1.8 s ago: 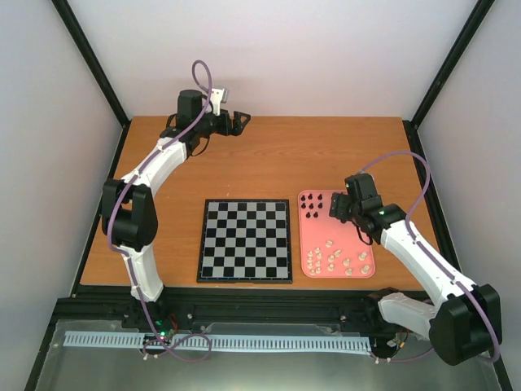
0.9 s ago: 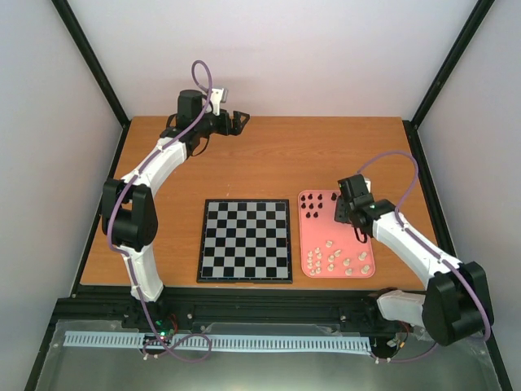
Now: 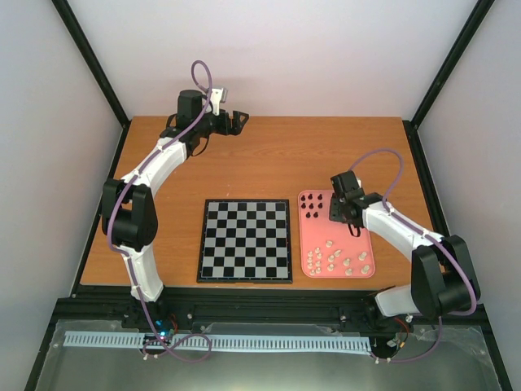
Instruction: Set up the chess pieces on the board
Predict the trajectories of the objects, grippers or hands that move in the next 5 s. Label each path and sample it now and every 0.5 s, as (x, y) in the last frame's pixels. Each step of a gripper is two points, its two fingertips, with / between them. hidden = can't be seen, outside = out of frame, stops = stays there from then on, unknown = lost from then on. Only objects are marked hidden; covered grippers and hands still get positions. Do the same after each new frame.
robot's left gripper: (224, 112)/(248, 117) (224, 113)/(248, 118) (224, 113)/(248, 118) (224, 115)/(248, 119) (224, 114)/(248, 119) (224, 114)/(248, 119) (224, 114)/(248, 118) (224, 114)/(248, 119) (220, 115)/(245, 119) (186, 100)/(215, 101) (178, 102)/(208, 102)
robot's right gripper: (338, 210)/(351, 212) (338, 209)/(352, 211) (338, 212)/(351, 214) (340, 212)/(353, 214) (343, 214)/(355, 216) (342, 215)/(352, 217) (343, 215)/(349, 216) (342, 215)/(347, 215) (338, 196)/(343, 197) (295, 179)/(301, 179) (260, 184)/(264, 182)

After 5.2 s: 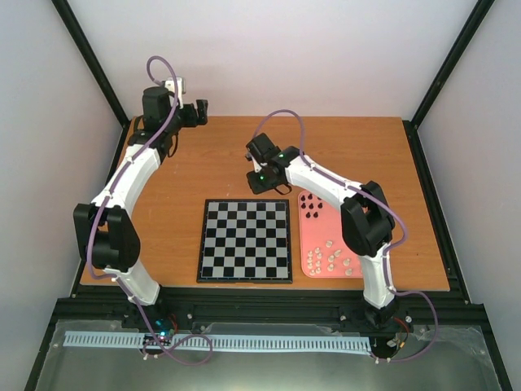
robot's right gripper: (255, 187)/(259, 185) (251, 192)/(256, 190) (247, 196)/(252, 194) (244, 196)/(249, 194) (241, 200)/(245, 198) (239, 200)/(243, 197) (239, 201)/(243, 199) (239, 201)/(243, 199) (238, 202)/(242, 199) (236, 203)/(244, 199) (237, 208)/(249, 201)

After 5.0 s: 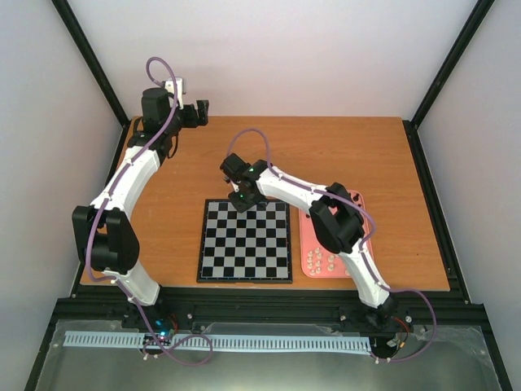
robot's left gripper: (177, 103)/(207, 103) (177, 103)/(207, 103) (181, 103)/(210, 104) (185, 107)/(213, 107) stops
robot's right gripper: (237, 208)/(249, 201) (249, 206)/(273, 192) (321, 207)/(352, 207) (346, 219)/(369, 223) (350, 218)/(366, 221) (349, 215)/(362, 218) (350, 216)/(363, 218) (352, 217)/(362, 219) (354, 217)/(360, 218) (343, 199)/(349, 199) (288, 181)/(293, 180)

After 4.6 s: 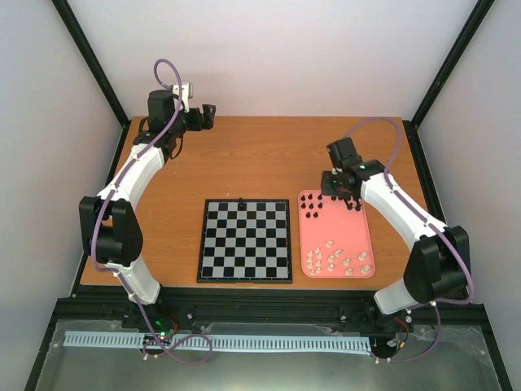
robot's right gripper: (330, 187)/(336, 187) (276, 181)/(281, 180) (252, 187)/(257, 185) (249, 197)/(254, 195) (249, 200)/(254, 197) (249, 201)/(254, 199) (249, 201)/(254, 199) (248, 202)/(253, 200) (249, 205)/(256, 202) (250, 205)/(257, 201) (245, 205)/(260, 197)

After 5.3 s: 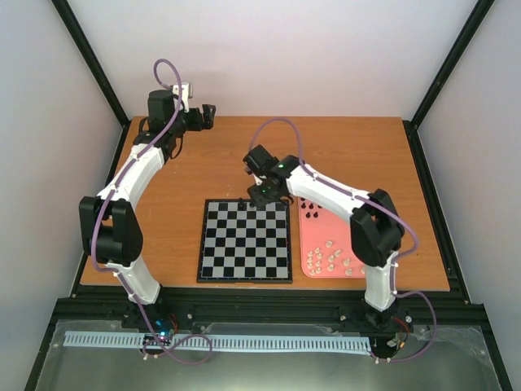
robot's left gripper: (186, 108)/(214, 108) (186, 108)/(214, 108) (187, 108)/(215, 108) (188, 109)/(215, 109) (188, 109)/(216, 110) (188, 109)/(216, 110) (188, 109)/(216, 110) (188, 109)/(216, 109) (188, 109)/(216, 109) (188, 108)/(216, 109) (174, 98)/(204, 96)
robot's right gripper: (254, 201)/(274, 191) (313, 194)/(333, 191) (333, 196)/(349, 196) (339, 203)/(353, 203) (344, 205)/(358, 206) (345, 205)/(358, 206) (345, 207)/(356, 207) (346, 207)/(353, 207) (347, 202)/(352, 203) (324, 188)/(330, 188) (271, 180)/(276, 179)

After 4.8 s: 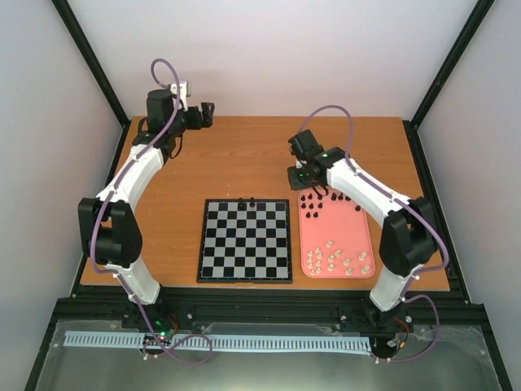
robot's left gripper: (185, 106)/(213, 106) (158, 87)/(191, 84) (149, 91)/(183, 86) stops
robot's right gripper: (297, 181)/(303, 180) (245, 179)/(249, 177) (219, 195)/(223, 192) (213, 201)/(217, 198) (211, 203)/(215, 200) (213, 205)/(217, 202) (214, 205)/(218, 202) (214, 205)/(219, 202) (212, 206)/(219, 201) stops

